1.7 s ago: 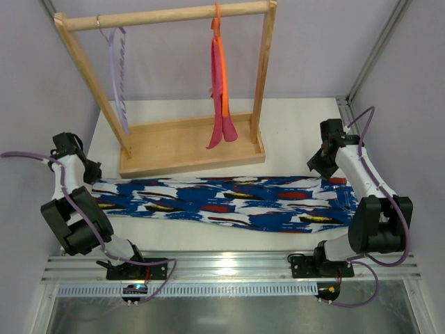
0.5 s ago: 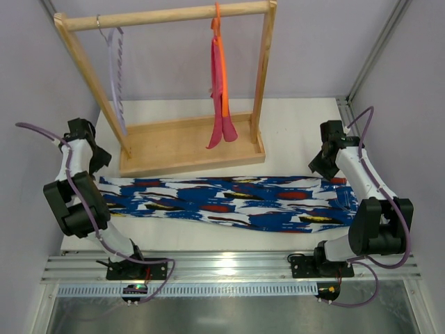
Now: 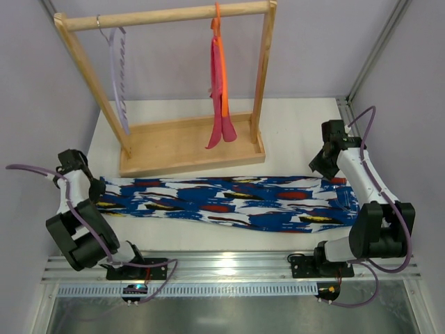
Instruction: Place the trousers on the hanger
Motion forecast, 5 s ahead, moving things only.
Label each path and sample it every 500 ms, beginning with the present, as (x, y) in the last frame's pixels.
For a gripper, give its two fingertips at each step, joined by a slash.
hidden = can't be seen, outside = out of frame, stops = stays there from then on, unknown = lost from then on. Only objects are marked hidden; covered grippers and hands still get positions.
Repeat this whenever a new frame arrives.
robot's left gripper: (99, 201)/(103, 195) (103, 206)/(106, 201) (99, 207)/(102, 203) (103, 209)/(104, 208) (97, 204)/(97, 203) (92, 207)/(99, 199) (100, 214)/(107, 206) (92, 222)/(100, 211) (102, 202)/(107, 187) (105, 214)/(110, 199) (93, 217)/(100, 201)
robot's right gripper: (315, 172)/(323, 178) (314, 170)/(322, 176) (314, 171)/(322, 177) (314, 171)/(322, 177) (313, 171)/(321, 177) (313, 171)/(321, 177) (314, 180)/(321, 186) (317, 182)/(324, 188) (341, 170)/(348, 177) (338, 178)/(344, 184) (337, 174)/(344, 180)

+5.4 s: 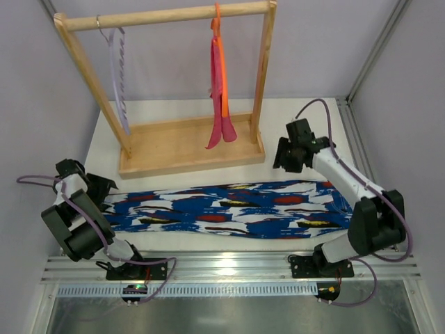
robot's right gripper: (276, 166)/(287, 170) (250, 174)/(258, 171) (237, 182)/(244, 178) (239, 188)/(245, 184) (241, 188)/(245, 185) (245, 185)/(245, 185) (246, 177)/(246, 177) (250, 170)/(252, 169) (265, 169)/(274, 171) (315, 179)/(320, 183) (320, 180)/(320, 180)

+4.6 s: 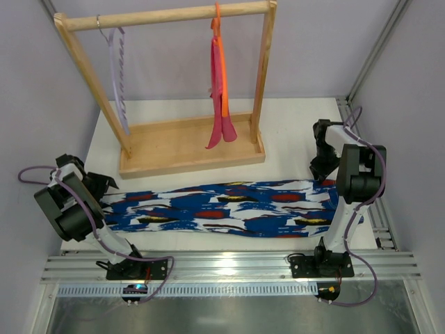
blue patterned trousers: (229, 209) (228, 205) (227, 199) (227, 199) (227, 199) (227, 197) (226, 192) stops
robot's left gripper: (112, 205)/(117, 189) (111, 205)/(117, 189) (111, 205)/(117, 189) (112, 205)/(117, 189) (112, 205)/(117, 189) (112, 203)/(116, 187) (113, 197)/(117, 181) (108, 190)/(114, 170) (96, 199)/(104, 178) (101, 224)/(105, 204) (101, 212)/(102, 211)
robot's right gripper: (318, 181)/(321, 184) (319, 176)/(319, 176) (312, 163)/(316, 166) (334, 163)/(334, 163) (334, 153)/(334, 154) (338, 163)/(340, 164) (334, 168)/(336, 171) (320, 153)/(326, 159) (293, 190)/(298, 195) (296, 180)/(301, 185) (300, 176)/(305, 180)

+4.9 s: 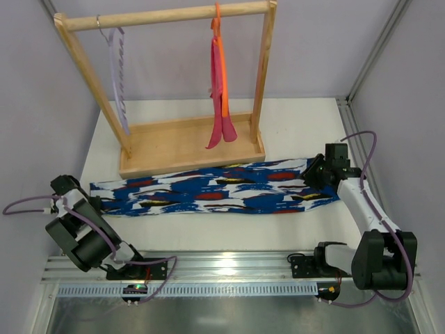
blue patterned trousers: (225, 190) (235, 189) (243, 192) (247, 193) (248, 193) (248, 193) (248, 193) (249, 193) (259, 192) (270, 190) (274, 189)
robot's left gripper: (101, 214)/(102, 211) (97, 189)/(97, 189) (178, 208)/(179, 208) (179, 210)/(197, 205) (188, 210)/(193, 209) (189, 223)/(192, 222) (189, 222)/(192, 221) (186, 223)/(195, 220) (181, 205)/(198, 200) (184, 206)/(203, 199) (197, 209)/(213, 202)
robot's right gripper: (299, 177)/(304, 182) (303, 168)/(309, 173) (298, 169)/(307, 175) (263, 193)/(274, 197) (209, 194)/(220, 195) (191, 197)/(204, 196) (185, 202)/(197, 201) (192, 208)/(193, 208) (242, 183)/(243, 183) (294, 178)/(295, 178) (302, 176)/(303, 177)

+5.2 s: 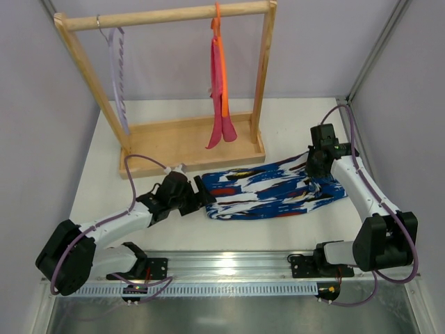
blue patterned trousers: (275, 189) (278, 190) (277, 191) (259, 194) (253, 194) (257, 191) (260, 192) (261, 195) (259, 196) (256, 198) (255, 200)
robot's left gripper: (199, 207)/(215, 200) (203, 209)/(217, 202) (214, 203)/(215, 203) (171, 204)/(182, 199) (163, 200)/(181, 192) (170, 198)/(189, 190) (180, 201)/(198, 194) (185, 202)/(202, 195) (196, 205)/(198, 204) (190, 197)/(199, 193) (206, 220)/(206, 220)
robot's right gripper: (311, 176)/(312, 176) (319, 176)/(320, 176) (313, 182)/(314, 182) (278, 193)/(279, 193) (277, 174)/(278, 174) (302, 166)/(303, 167) (317, 171)/(320, 172) (325, 171)/(337, 175) (305, 187)/(313, 192) (285, 177)/(292, 180) (251, 210)/(255, 212)

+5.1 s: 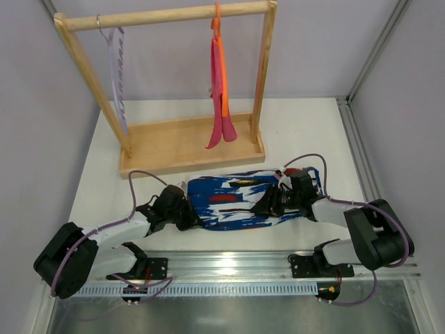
robot's left gripper: (203, 224)/(204, 224) (200, 205)/(202, 204) (190, 204)/(191, 204) (180, 212)/(181, 212) (202, 198)/(203, 198) (199, 231)/(199, 231) (193, 203)/(203, 200) (156, 146)/(181, 143) (115, 104)/(147, 97) (101, 107)/(131, 98) (104, 102)/(130, 94)
robot's right gripper: (251, 211)/(255, 213) (267, 181)/(271, 183) (280, 194)/(283, 199) (291, 200)/(292, 202) (301, 172)/(303, 173) (302, 178)/(304, 180) (314, 193)/(316, 194) (316, 161)/(330, 170) (304, 171)/(321, 179) (301, 173)/(318, 180) (301, 173)/(318, 180)

